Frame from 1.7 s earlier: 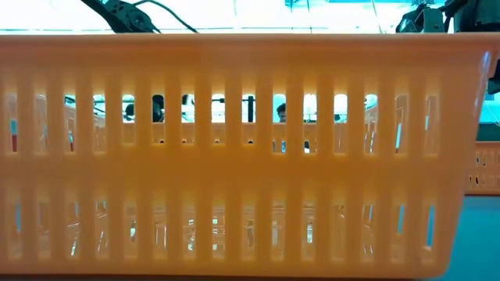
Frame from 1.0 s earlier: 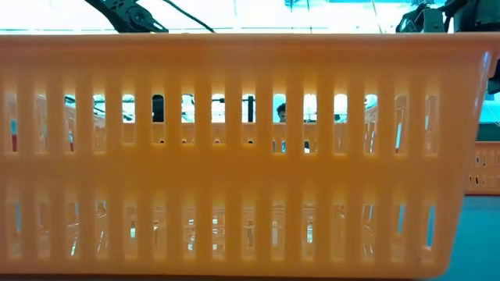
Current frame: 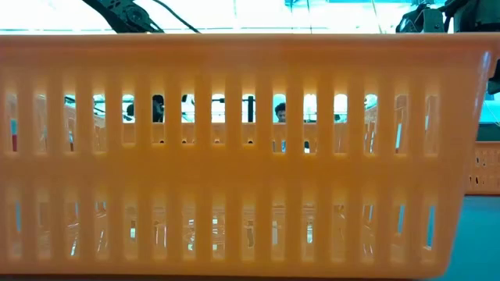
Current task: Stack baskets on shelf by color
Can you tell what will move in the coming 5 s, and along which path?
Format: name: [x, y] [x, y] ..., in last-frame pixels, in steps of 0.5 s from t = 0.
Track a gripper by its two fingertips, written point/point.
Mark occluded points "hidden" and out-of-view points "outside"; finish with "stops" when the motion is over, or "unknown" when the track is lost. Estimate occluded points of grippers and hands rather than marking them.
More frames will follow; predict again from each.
left gripper: [152, 139]/[166, 139] [138, 137]/[152, 137] [124, 136]/[137, 136] [115, 135]/[128, 135] [122, 140]/[142, 139] [120, 125]/[146, 123] [115, 97]/[144, 96] [133, 80]/[163, 80] [199, 81]/[227, 79] [289, 87]/[316, 82] [371, 147]/[400, 140]
right gripper: [478, 105]/[494, 95] [478, 105]/[494, 95] [478, 105]/[494, 95] [478, 105]/[494, 95] [478, 105]/[494, 95] [478, 105]/[494, 95] [473, 94]/[493, 86] [465, 78]/[492, 72] outside outside outside

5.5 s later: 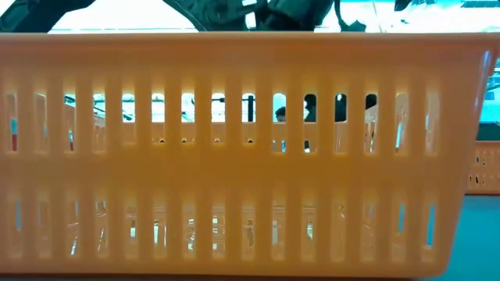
small orange basket: [475, 168] [475, 168] [472, 167] [453, 153] [415, 128] [295, 72] [167, 67] [131, 90] [123, 120] hidden hidden
left gripper: [377, 140]/[402, 134] [383, 148]/[406, 142] [397, 148]/[405, 145] [395, 144]/[403, 141] [370, 126]/[378, 122] [249, 60]/[257, 57] [136, 45]/[143, 44] [100, 82]/[108, 80] [99, 109]/[106, 107] [97, 107]/[110, 105] [95, 97]/[115, 95]

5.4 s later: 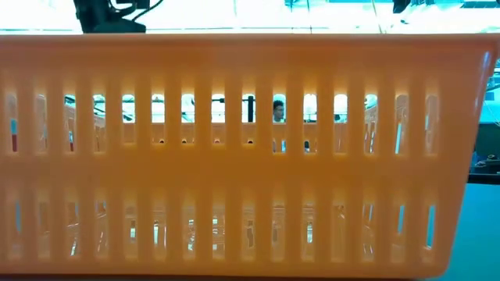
red basket: [45, 158] [45, 158] [45, 158] [44, 153] [42, 148] [42, 150] [42, 155] [40, 156] [39, 156] [44, 146] [83, 95]
left gripper: [94, 90]/[119, 87] [66, 119]/[94, 117] [62, 147]/[90, 145] [62, 147]/[82, 146] [62, 148]/[75, 147] [66, 145]/[81, 144] [66, 140]/[88, 138] [66, 131]/[93, 129] [48, 131]/[72, 129] [52, 128]/[62, 126] [78, 92]/[87, 91]

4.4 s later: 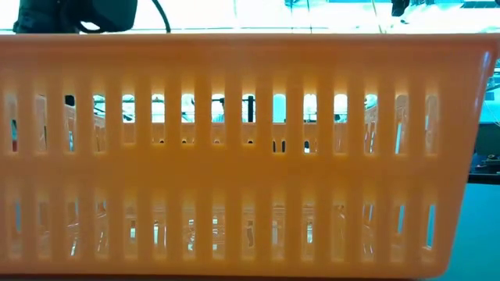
red basket: [39, 153] [62, 117] [167, 5] [190, 62] [212, 119] [215, 130] hidden hidden hidden hidden hidden
left gripper: [45, 137]/[56, 135] [78, 92]/[87, 91] outside outside [212, 108]/[219, 108] [213, 119]/[222, 119] [207, 117]/[227, 115] [203, 95]/[225, 94] [204, 121]/[225, 119] [202, 136]/[220, 135] [204, 137]/[220, 135]

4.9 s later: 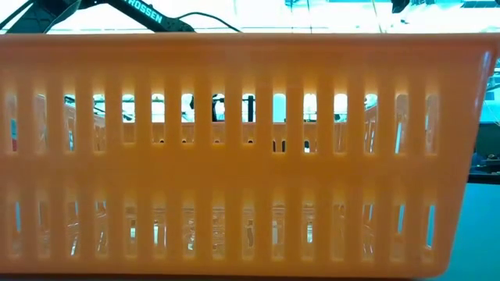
left gripper: [203, 137]/[220, 136] [209, 136]/[217, 134] [215, 111]/[222, 109] [213, 119]/[224, 118] [211, 128]/[225, 126] [205, 131]/[223, 129] [171, 104]/[194, 102] [98, 78]/[129, 76] [26, 92]/[58, 88] [4, 126]/[26, 124] [0, 147]/[14, 145]

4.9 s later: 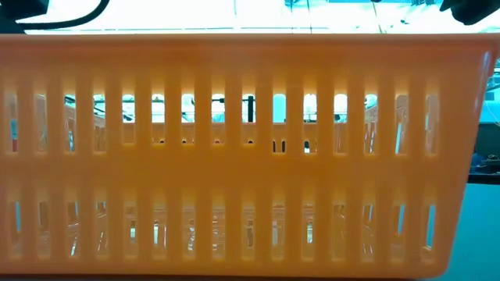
black basket: hidden hidden hidden [29, 146] [96, 104] [157, 86] [166, 107] [163, 125] [164, 132] [164, 133] hidden
left gripper: [0, 144]/[16, 143] [0, 156]/[9, 155] [7, 144]/[17, 142] [27, 123]/[37, 121] [89, 86]/[98, 84] [146, 71]/[154, 70] [161, 96]/[168, 94] [160, 112]/[167, 111] [162, 118]/[169, 116] [162, 119]/[170, 118] [162, 121]/[175, 119]

